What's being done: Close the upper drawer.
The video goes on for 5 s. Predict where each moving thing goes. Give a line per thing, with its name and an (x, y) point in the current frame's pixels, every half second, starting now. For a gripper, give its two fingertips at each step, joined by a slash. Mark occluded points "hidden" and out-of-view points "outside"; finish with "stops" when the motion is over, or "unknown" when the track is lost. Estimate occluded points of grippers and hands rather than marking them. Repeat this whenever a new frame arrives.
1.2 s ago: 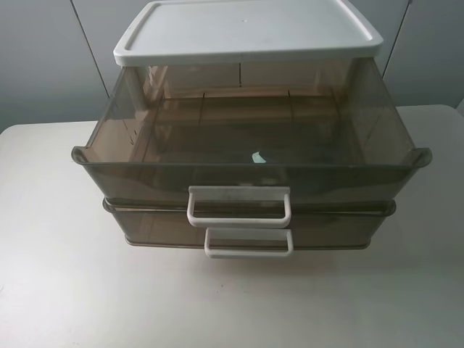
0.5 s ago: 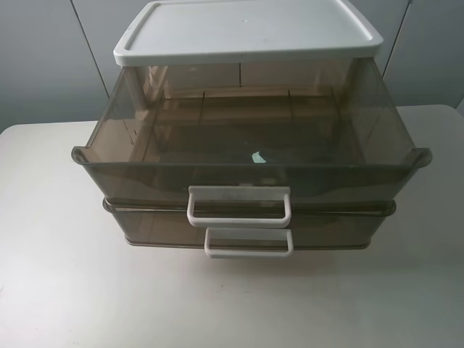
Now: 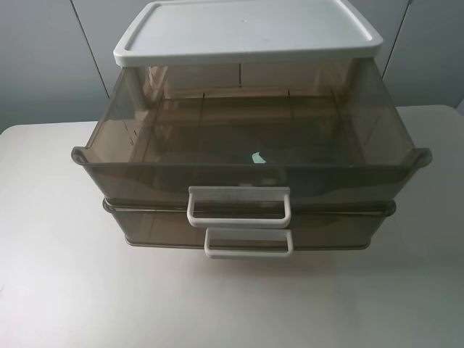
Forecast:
translucent brown drawer with white handle: (249, 138) (249, 138) (249, 135) (250, 125) (251, 115) (252, 107) (251, 105) (249, 98) (247, 88) (247, 84) (246, 83)
black robot gripper: outside outside (327, 179)/(338, 86) (308, 192)/(306, 123) (289, 205)/(274, 160) (276, 220)/(246, 197) (284, 242)/(236, 233) (275, 232)/(240, 227) (265, 197)/(243, 195) (245, 193)/(275, 178) (389, 157)/(372, 106)

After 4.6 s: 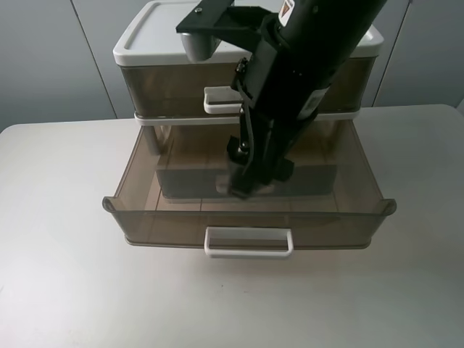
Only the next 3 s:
black robot gripper: (239, 195)/(283, 176) (427, 147)/(394, 89) outside outside outside outside outside

